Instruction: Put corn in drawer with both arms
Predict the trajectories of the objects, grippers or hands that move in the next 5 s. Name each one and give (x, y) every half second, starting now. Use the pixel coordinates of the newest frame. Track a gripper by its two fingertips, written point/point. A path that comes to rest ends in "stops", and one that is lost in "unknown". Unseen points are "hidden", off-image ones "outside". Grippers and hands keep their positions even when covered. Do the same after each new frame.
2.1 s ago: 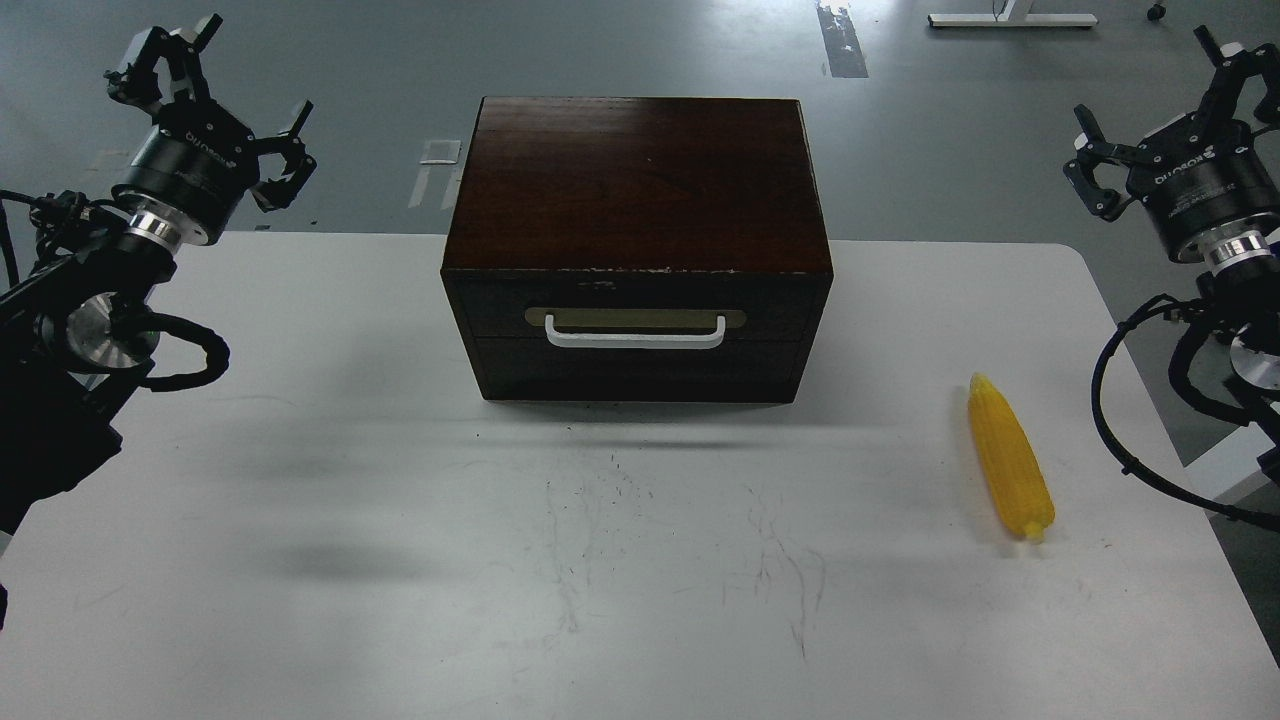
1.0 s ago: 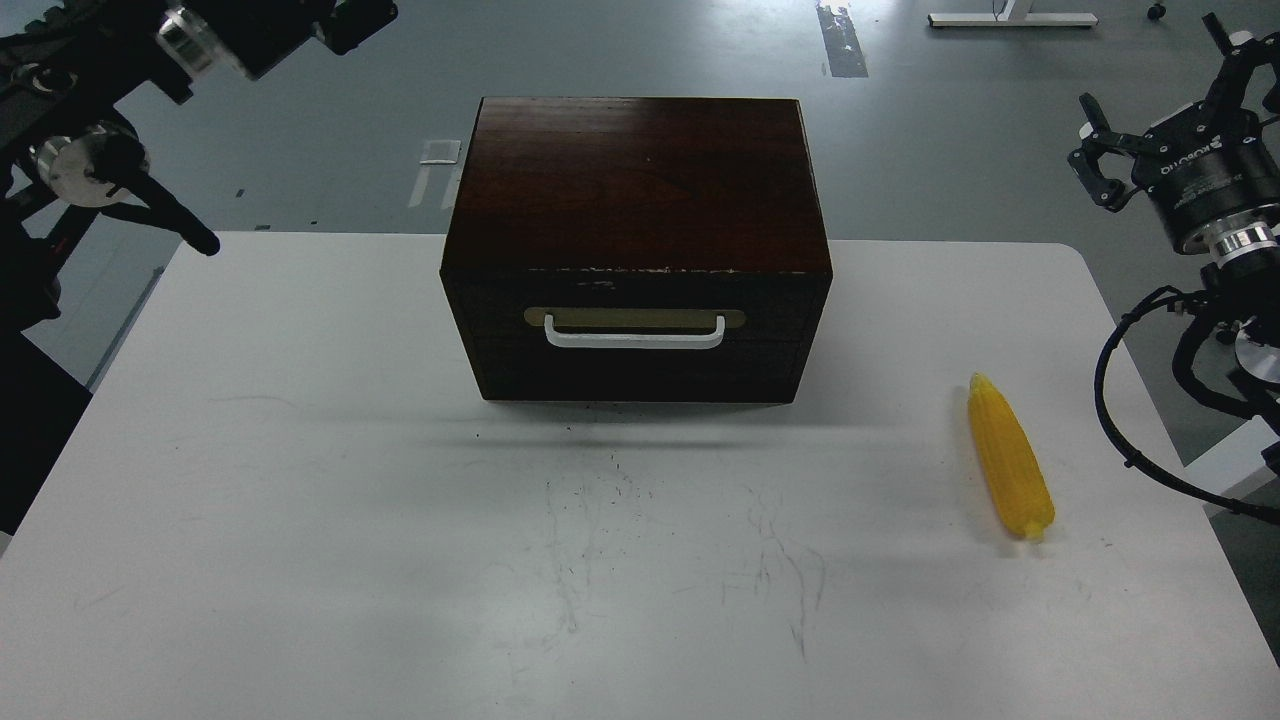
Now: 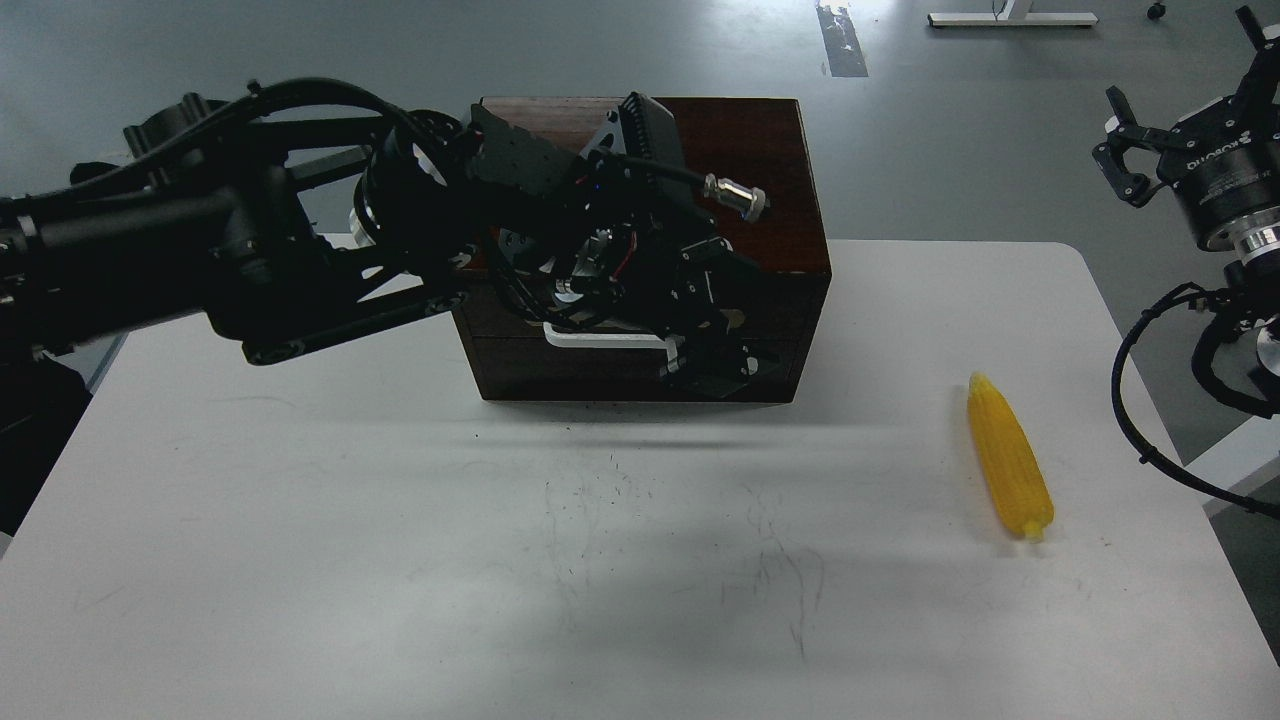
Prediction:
dark wooden drawer with white handle: (636, 300) (636, 300) (636, 300) (636, 305) (636, 313) (636, 322) (636, 344) (636, 354) stops
robot's left gripper: (769, 368)/(753, 288) (689, 379)/(685, 304) (657, 377)/(655, 321) (644, 381)/(641, 323) (634, 379)/(632, 335) (625, 414)/(625, 368) (629, 461)/(632, 413) (633, 492)/(639, 442) (635, 494)/(645, 400) (701, 427)/(691, 325) outside/(526, 29)
robot's right gripper: (1254, 7)/(1129, 80) outside/(1150, 71) outside/(1155, 71) outside/(1162, 73) outside/(1170, 69) outside/(1174, 70) outside/(1179, 69) outside/(1184, 72) outside/(1185, 72) outside/(1194, 70) outside/(1199, 63)

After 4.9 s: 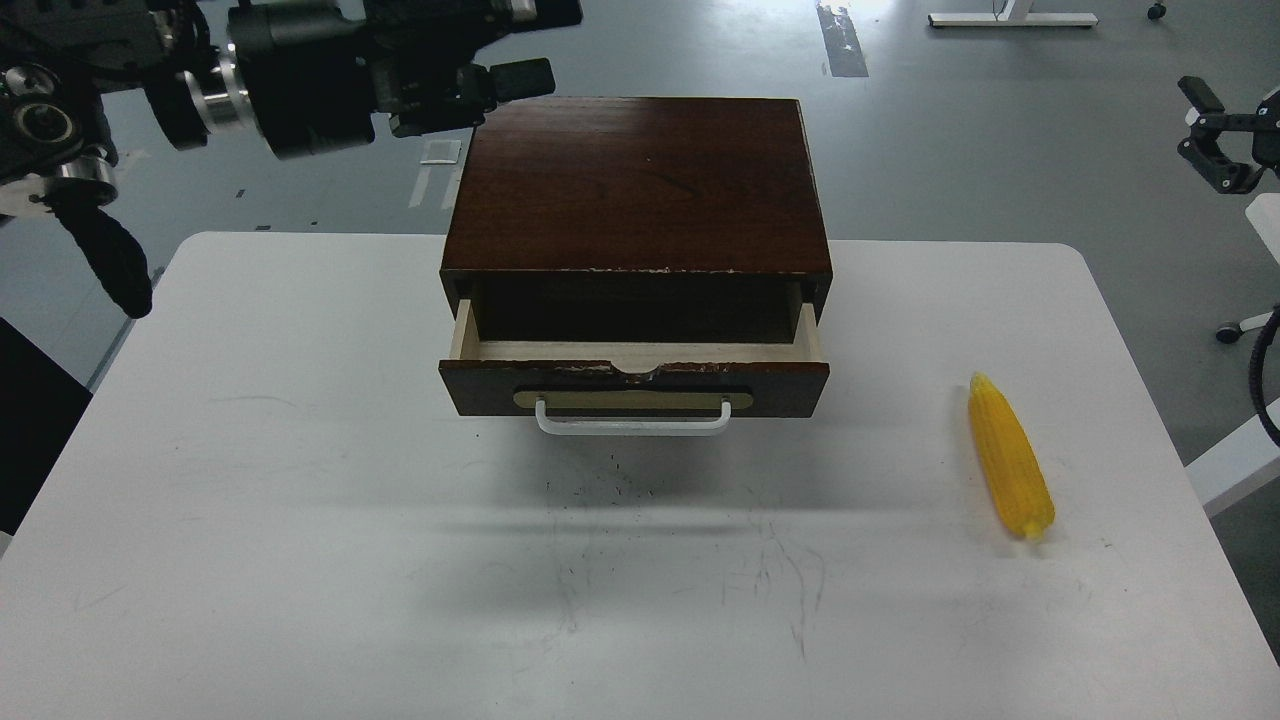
yellow corn cob: (1010, 458) (1010, 458) (1010, 458) (1010, 458) (1010, 458) (1010, 458) (1010, 458) (1010, 458) (1019, 461) (1017, 400) (930, 269)
robot's left gripper: outside/(556, 58) outside outside/(240, 51) (129, 20)/(239, 87) (98, 63)/(209, 124) (97, 53)/(210, 116) (97, 53)/(209, 115) (80, 53)/(194, 116) (86, 56)/(199, 119) (81, 54)/(195, 117) (45, 46)/(162, 113)
robot's right gripper: outside/(1199, 65) outside/(1157, 70) (1017, 64)/(1068, 109) (999, 123)/(1062, 156) (961, 242)/(1040, 245) (959, 319)/(1040, 312) (965, 382)/(1045, 372) (991, 431)/(1057, 421) (991, 443)/(1037, 438) (991, 424)/(1010, 423) (964, 245)/(983, 242)

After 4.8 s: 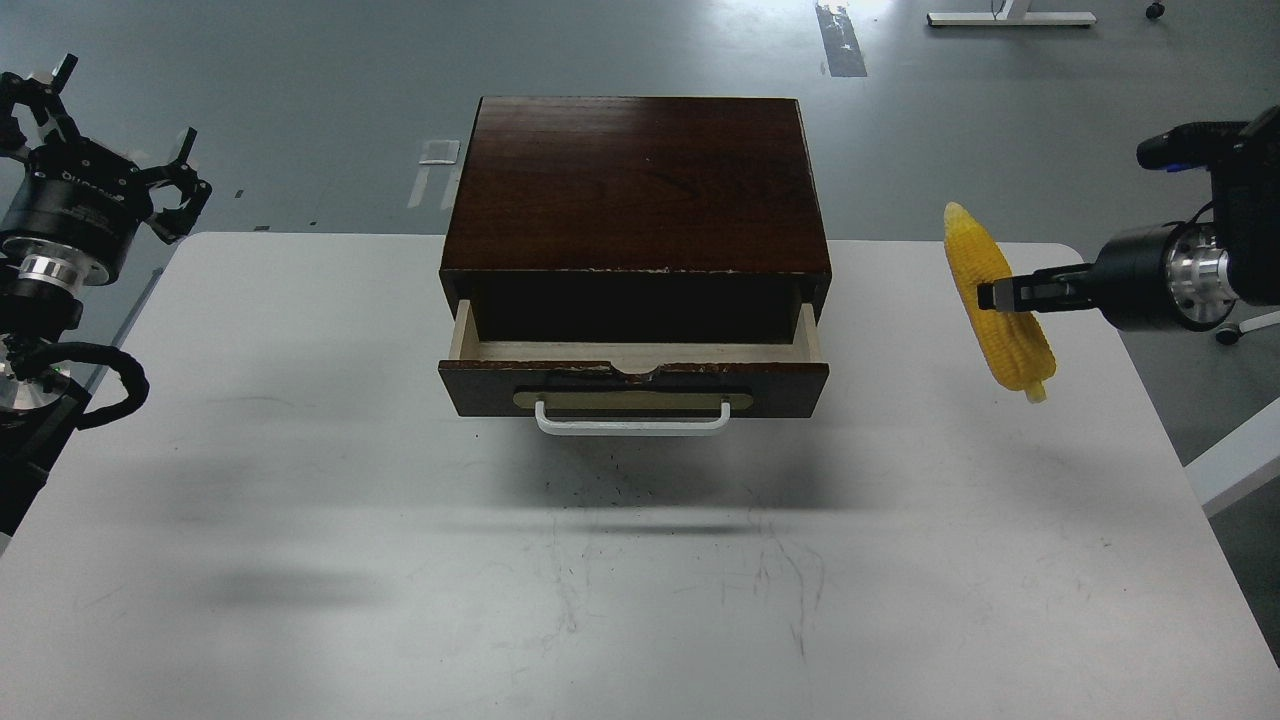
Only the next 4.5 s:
yellow corn cob: (998, 302) (820, 216) (667, 217) (644, 301) (644, 293) (639, 282) (632, 285) (648, 317) (671, 343) (672, 344)
robot's left gripper: (58, 48)/(174, 114) (34, 40)/(153, 109) (2, 33)/(125, 103) outside/(117, 109) outside/(105, 109) outside/(92, 107) (34, 43)/(152, 111) (80, 30)/(194, 98) (119, 45)/(226, 111) (153, 57)/(256, 122)
robot's right gripper: (986, 308)/(1005, 307) (860, 138)/(875, 126) (668, 230)/(674, 211) (653, 324)/(657, 277) (658, 351)/(667, 274) (620, 211)/(681, 133) (780, 4)/(829, 66) outside/(913, 58) outside/(957, 55) (1087, 65)/(982, 120)

